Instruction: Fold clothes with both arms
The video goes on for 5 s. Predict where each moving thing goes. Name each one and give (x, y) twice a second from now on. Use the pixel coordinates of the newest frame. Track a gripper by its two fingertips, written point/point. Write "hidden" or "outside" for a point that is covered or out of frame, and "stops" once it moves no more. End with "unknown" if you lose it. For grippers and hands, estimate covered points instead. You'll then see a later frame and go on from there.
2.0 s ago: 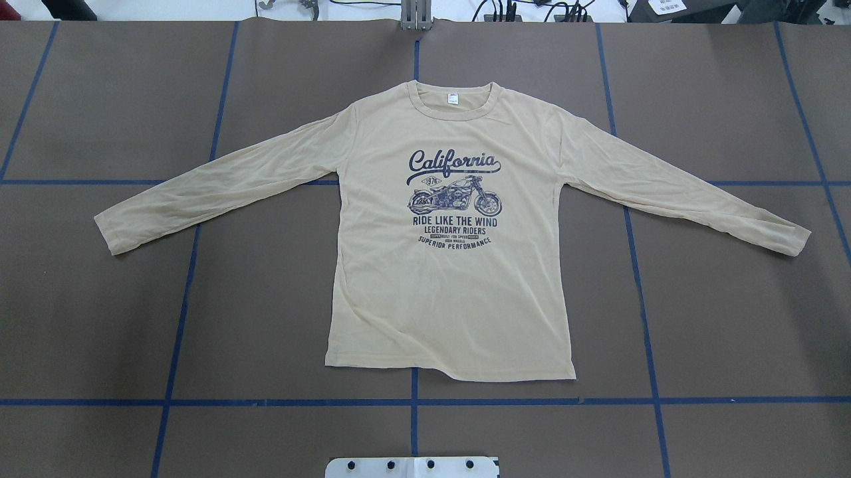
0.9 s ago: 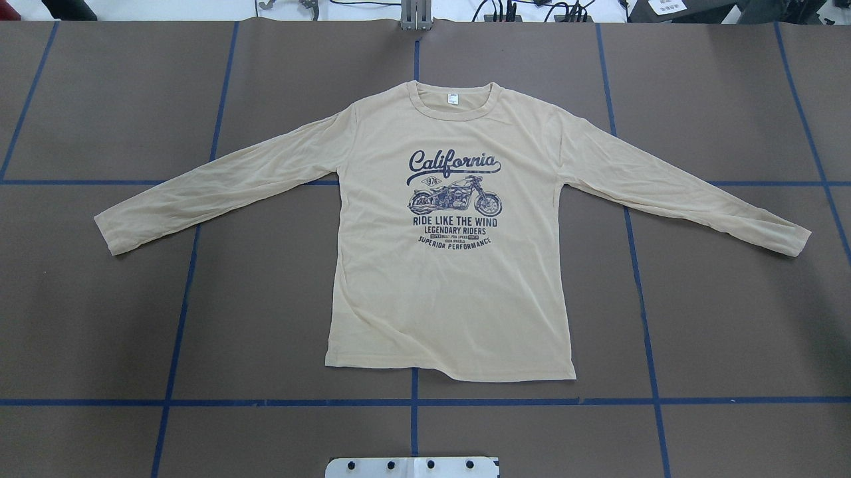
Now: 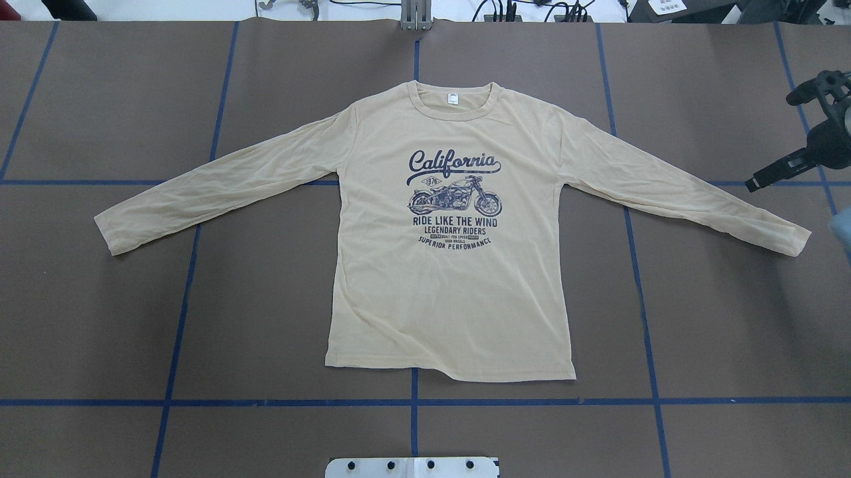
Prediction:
robot's right gripper: (750, 187)/(786, 172) (767, 210)/(801, 194) (779, 225)/(815, 211) (781, 231)/(810, 220) (780, 237)/(808, 226) (785, 243)/(813, 232) (788, 246)/(816, 236) (790, 245)/(810, 238) (793, 239)/(795, 238) (794, 223)/(795, 222) (755, 156)/(757, 156)

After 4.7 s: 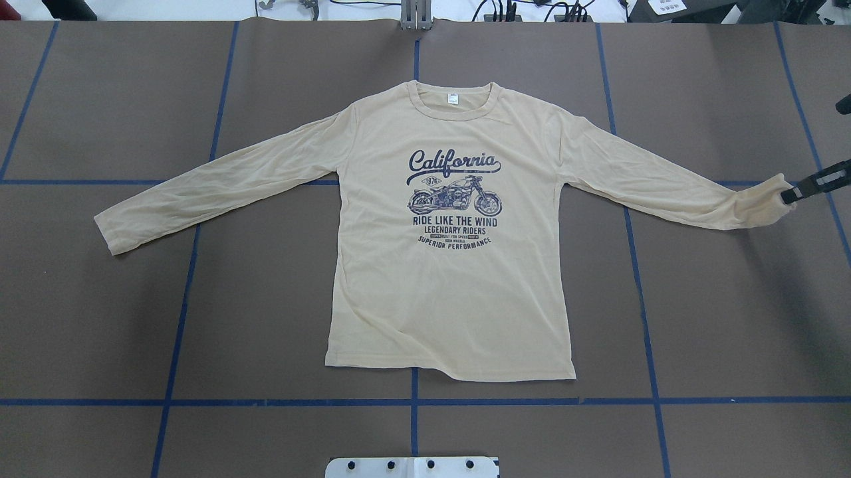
beige long-sleeve shirt: (449, 220) (440, 218) (425, 218) (420, 219) stops
robot's left gripper: outside outside outside outside outside outside outside outside outside (47, 151)/(94, 151) (81, 202)/(128, 198)
robot's right gripper: (784, 198)/(785, 198) (701, 116)/(702, 116) (547, 71)/(549, 72) (423, 73)/(425, 73) (389, 93)/(392, 92) (377, 125)/(380, 125) (356, 111)/(378, 110) (345, 103)/(395, 107) (399, 118)/(449, 122) (512, 142)/(563, 138) (607, 159)/(661, 146)

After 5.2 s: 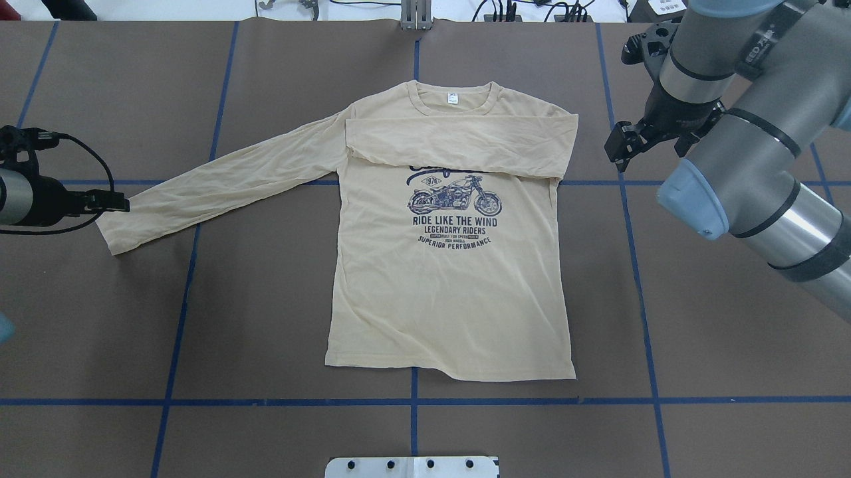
beige long-sleeve shirt: (416, 223) (416, 223) (416, 223) (416, 223) (416, 223) (416, 223) (420, 223) (428, 223) (439, 225) (449, 228) (451, 229)
robot's left gripper: (80, 211)/(127, 207) (77, 219)/(123, 216) (78, 223)/(124, 221) (85, 229)/(127, 228) (96, 230)/(122, 229) (114, 227)/(115, 227) (128, 225)/(129, 225) (190, 205)/(190, 205) (329, 132)/(329, 131) (442, 94)/(442, 93) (476, 95)/(476, 94)
robot's right gripper: (620, 168)/(675, 154) (632, 180)/(687, 166) (632, 186)/(686, 173) (630, 187)/(685, 175) (629, 186)/(684, 175) (629, 186)/(684, 174) (634, 187)/(689, 176) (681, 207)/(737, 193) (746, 229)/(802, 211) (763, 233)/(820, 216) (764, 234)/(821, 216)

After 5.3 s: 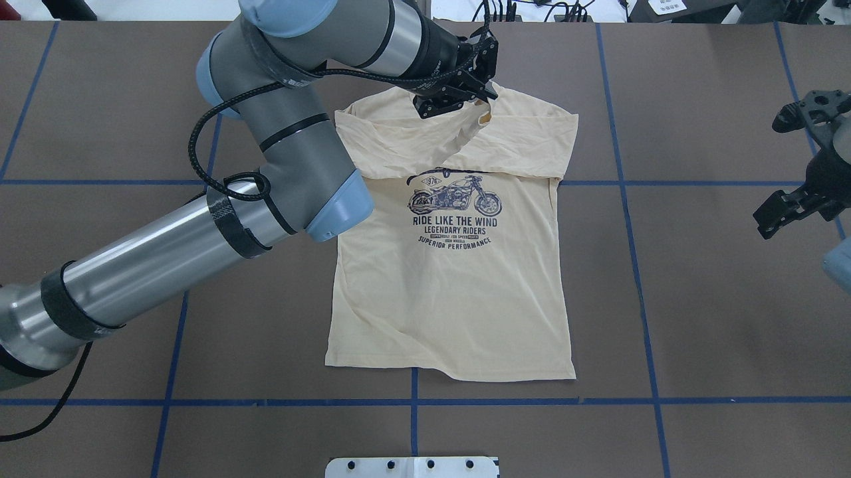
robot's left gripper: (490, 95)/(491, 94) (495, 112)/(495, 112) (503, 138)/(503, 138) (531, 174)/(533, 173) (539, 200)/(578, 174) (511, 194)/(554, 168) (433, 216)/(475, 193) (364, 239)/(411, 215) (349, 244)/(398, 220) stops
robot's right gripper: (765, 234)/(821, 217) (765, 234)/(822, 217) (762, 232)/(819, 216) (760, 231)/(816, 214) (753, 225)/(809, 209) (728, 212)/(780, 194) (661, 219)/(712, 208) (590, 273)/(640, 267) (538, 340)/(588, 337) (537, 362)/(586, 360) (542, 374)/(590, 372)

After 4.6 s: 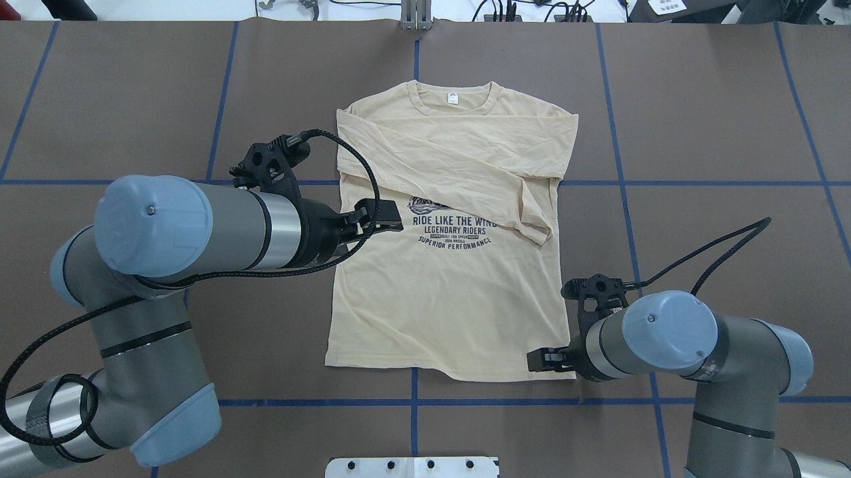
robot's left gripper: (349, 246)/(398, 223) (349, 247)/(398, 223) (348, 247)/(397, 224) (346, 249)/(395, 227) (342, 251)/(391, 229) (322, 284)/(371, 265) (301, 342)/(352, 330) (318, 343)/(360, 333) stops
robot's right gripper: (538, 365)/(587, 363) (544, 375)/(591, 373) (553, 378)/(585, 377) (564, 379)/(573, 379) (568, 375)/(568, 375) (563, 365)/(564, 365) (566, 356)/(566, 356) (569, 348)/(569, 348) (571, 344)/(571, 344) stops

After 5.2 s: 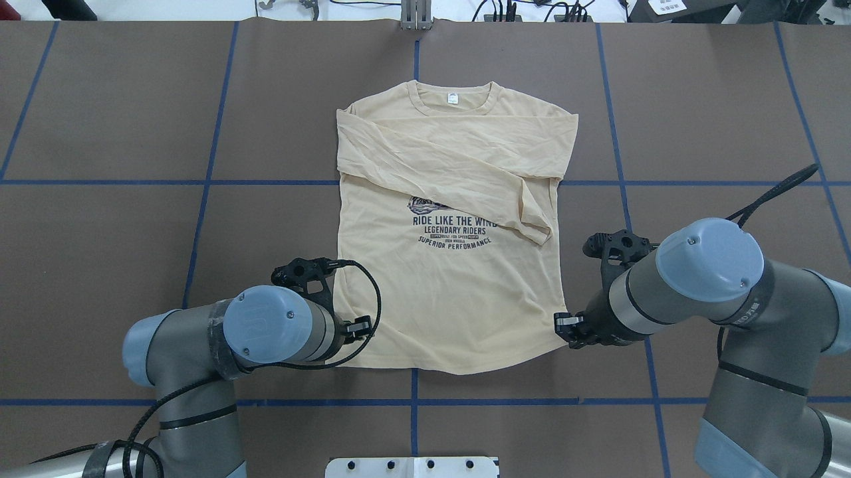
beige long-sleeve shirt: (452, 227) (452, 227) (452, 227) (452, 227) (451, 226) (451, 226) (451, 229) (449, 242) (451, 264) (451, 244) (449, 201)
robot's left gripper: (321, 345)/(360, 337) (321, 354)/(360, 346) (319, 355)/(358, 347) (320, 355)/(356, 347) (326, 358)/(353, 352) (340, 356)/(343, 356) (337, 357)/(339, 357) (327, 373)/(329, 373) (328, 395)/(330, 395) (324, 358)/(326, 357) (295, 260)/(297, 259)
robot's right gripper: (572, 342)/(572, 342) (573, 342)/(573, 342) (574, 341)/(574, 341) (576, 338)/(577, 338) (577, 337)/(577, 337) (579, 334)/(580, 334) (581, 334)/(581, 334) (592, 361)/(592, 361) (596, 404)/(597, 404) (582, 333)/(582, 333) (577, 241)/(577, 241)

